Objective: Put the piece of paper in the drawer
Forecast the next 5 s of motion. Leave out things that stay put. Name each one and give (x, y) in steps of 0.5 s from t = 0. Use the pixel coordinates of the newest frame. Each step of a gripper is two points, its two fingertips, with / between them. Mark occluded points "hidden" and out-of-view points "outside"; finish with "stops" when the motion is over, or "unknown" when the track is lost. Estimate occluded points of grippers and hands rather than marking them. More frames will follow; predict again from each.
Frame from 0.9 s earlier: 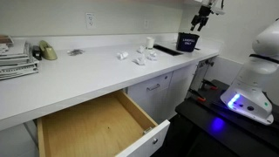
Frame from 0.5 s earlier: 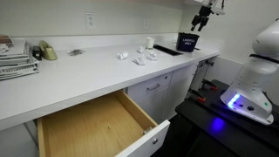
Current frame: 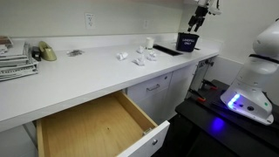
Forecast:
crumpled white paper: (140, 60) (140, 60) (140, 60) (140, 60) (140, 60) (140, 60) (140, 62) (139, 64) (139, 66) (139, 73) (140, 79)
gripper: (195, 31)/(189, 31) (180, 36)/(178, 38) (170, 36)/(170, 39) (164, 38)/(164, 42) (152, 46)/(152, 53) (146, 48)/(145, 55) (143, 55)/(143, 60) (142, 59)/(142, 60) (145, 61)/(145, 61) (158, 58)/(159, 58) (147, 71)/(147, 71)

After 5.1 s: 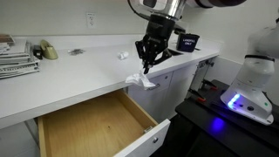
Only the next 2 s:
crumpled white paper: (140, 80) (121, 102) (111, 116) (111, 119) (111, 121)
gripper: (143, 73)/(144, 73) (124, 94)/(124, 94) (108, 102)/(113, 105) (94, 91)/(110, 100) (92, 69)/(112, 80)

